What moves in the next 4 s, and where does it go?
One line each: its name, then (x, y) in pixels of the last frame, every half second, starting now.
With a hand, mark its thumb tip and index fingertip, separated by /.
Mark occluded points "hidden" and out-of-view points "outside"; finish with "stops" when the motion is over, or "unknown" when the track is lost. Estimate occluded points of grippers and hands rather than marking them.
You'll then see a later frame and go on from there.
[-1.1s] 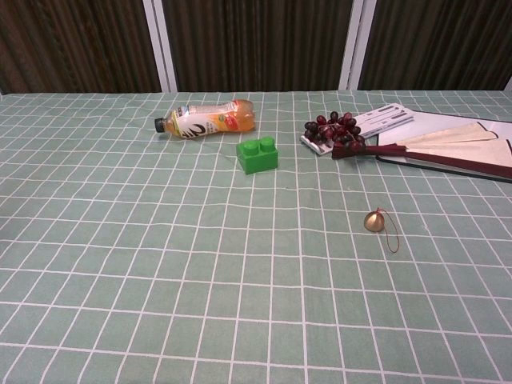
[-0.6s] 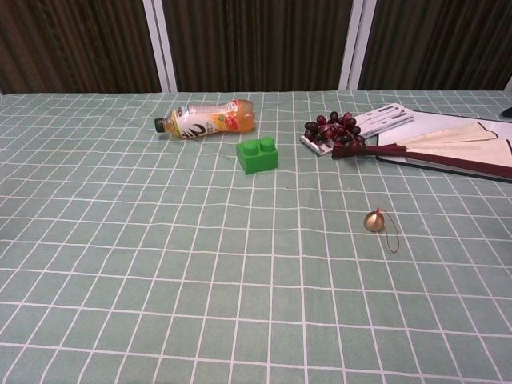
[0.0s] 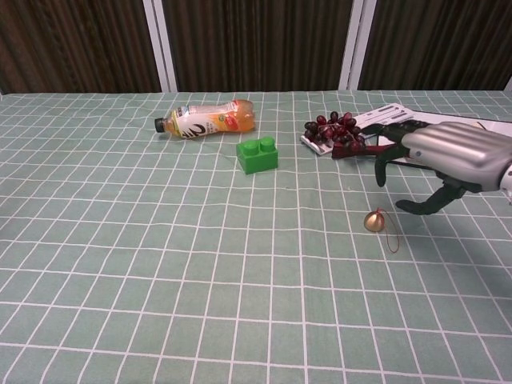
small brass bell with red cord: (374, 222) (374, 222) (374, 222) (373, 217) (383, 197) (397, 197) (387, 209) (369, 214) (369, 225)
five-fingered robot hand: (397, 204)/(381, 185) (382, 221)/(370, 206) (381, 216)/(373, 208) (380, 211)/(375, 206) (391, 190)/(388, 185) (403, 192)/(400, 187) (393, 204)/(390, 199) (375, 208)/(373, 204) (373, 206)/(363, 202)

